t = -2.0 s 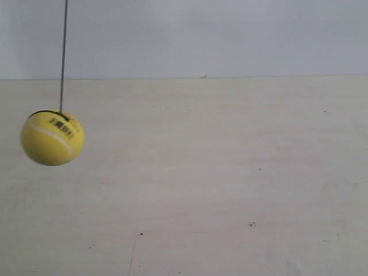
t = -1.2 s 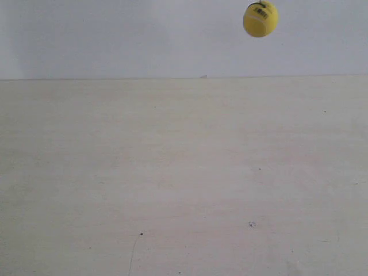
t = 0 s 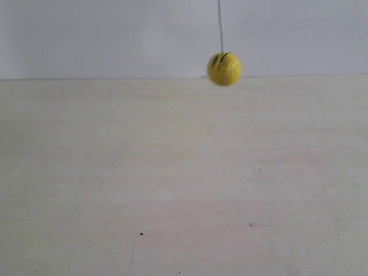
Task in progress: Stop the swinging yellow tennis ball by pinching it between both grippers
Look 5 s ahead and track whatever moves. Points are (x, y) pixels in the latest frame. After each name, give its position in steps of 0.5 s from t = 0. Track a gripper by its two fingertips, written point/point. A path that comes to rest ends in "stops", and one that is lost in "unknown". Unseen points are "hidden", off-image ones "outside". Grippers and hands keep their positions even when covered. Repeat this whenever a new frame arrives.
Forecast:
yellow tennis ball: (224, 69) (177, 103) (130, 137) (134, 134) (152, 123) (208, 79) (217, 82) (194, 139) (167, 132) (179, 95) (205, 114)
robot's left gripper: outside (13, 30)/(15, 31) (75, 107)/(77, 109) (93, 107)/(94, 109) (122, 113)/(123, 115) (129, 126)/(130, 128) (131, 128)/(132, 130) (133, 130)/(133, 132) (133, 131)/(134, 133) (142, 142)/(142, 144) (141, 142)/(141, 144)
robot's right gripper: outside (334, 87)/(334, 87) (270, 141)/(270, 141) (232, 121)/(232, 121) (219, 125)/(219, 125) (211, 117)/(211, 117) (210, 120)/(210, 120) (200, 136)/(200, 136) (182, 140)/(182, 140) (182, 140)/(182, 140) (193, 147)/(193, 147)

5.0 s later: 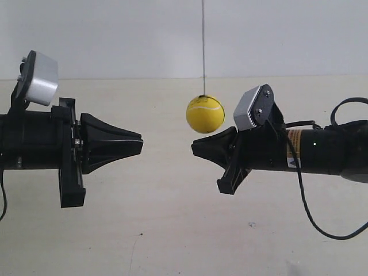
yellow tennis ball: (205, 114) (159, 131) (201, 101) (171, 112) (164, 123) (173, 118) (183, 115) (182, 115) (189, 129) (201, 149) (186, 144)
robot's left gripper: (141, 142)/(141, 144) (141, 142)/(141, 144) (139, 142)/(140, 144) (136, 142)/(137, 144) (135, 128)/(136, 130) (141, 138)/(142, 140) (140, 131)/(141, 133) (139, 126)/(140, 128) (140, 127)/(142, 129) (147, 135)/(148, 137) (149, 135)/(150, 137)
robot's right gripper: (193, 147)/(193, 147) (189, 139)/(189, 139) (183, 133)/(183, 133) (191, 146)/(191, 146) (189, 128)/(189, 128) (189, 123)/(189, 123) (191, 122)/(191, 122) (194, 124)/(194, 124) (196, 124)/(196, 124) (193, 128)/(193, 128) (193, 129)/(193, 129)

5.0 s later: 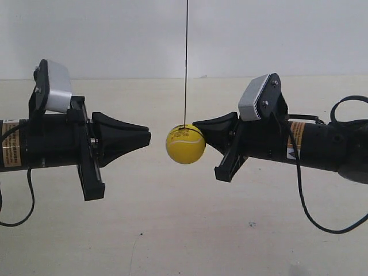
yellow tennis ball: (186, 144) (171, 133) (171, 133) (186, 146) (182, 145) (181, 144) (181, 145) (182, 145) (183, 142) stops
robot's left gripper: (149, 135)/(150, 137) (165, 144)/(166, 146) (159, 143)/(160, 146) (154, 139)/(155, 141) (158, 145)/(159, 147) (162, 143)/(163, 145) stops
robot's right gripper: (193, 129)/(193, 129) (192, 129)/(192, 129) (192, 129)/(192, 129) (192, 131)/(192, 131) (191, 132)/(191, 132) (191, 132)/(191, 132) (192, 133)/(192, 133) (193, 136)/(193, 136) (207, 129)/(207, 129) (202, 133)/(202, 133) (202, 134)/(202, 134)

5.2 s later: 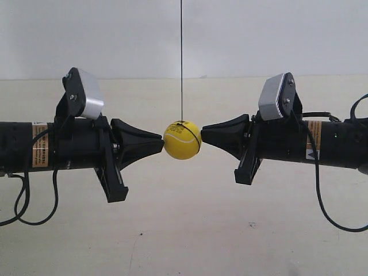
yellow tennis ball: (182, 140) (183, 143) (186, 140) (190, 140) (181, 147) (170, 153) (160, 152) (165, 151) (170, 151) (139, 152) (135, 128)
robot's left gripper: (162, 142)/(163, 145) (162, 142)/(163, 145) (154, 137)/(156, 139) (115, 105)/(117, 107) outside outside stops
robot's right gripper: (202, 134)/(202, 134) (202, 134)/(202, 134) (223, 122)/(223, 122) (226, 115)/(226, 115) (256, 60)/(256, 60) outside outside stops

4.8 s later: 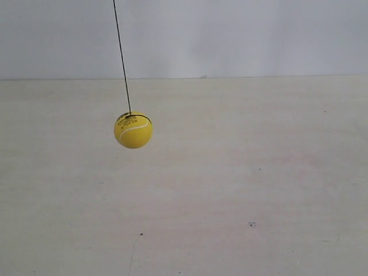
yellow tennis ball: (133, 130) (136, 125) (119, 125) (121, 116) (135, 112) (142, 115) (149, 118) (145, 135) (121, 135) (146, 126) (136, 138)

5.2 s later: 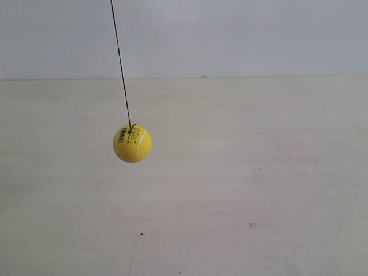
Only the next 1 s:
yellow tennis ball: (132, 143) (151, 129) (166, 119)

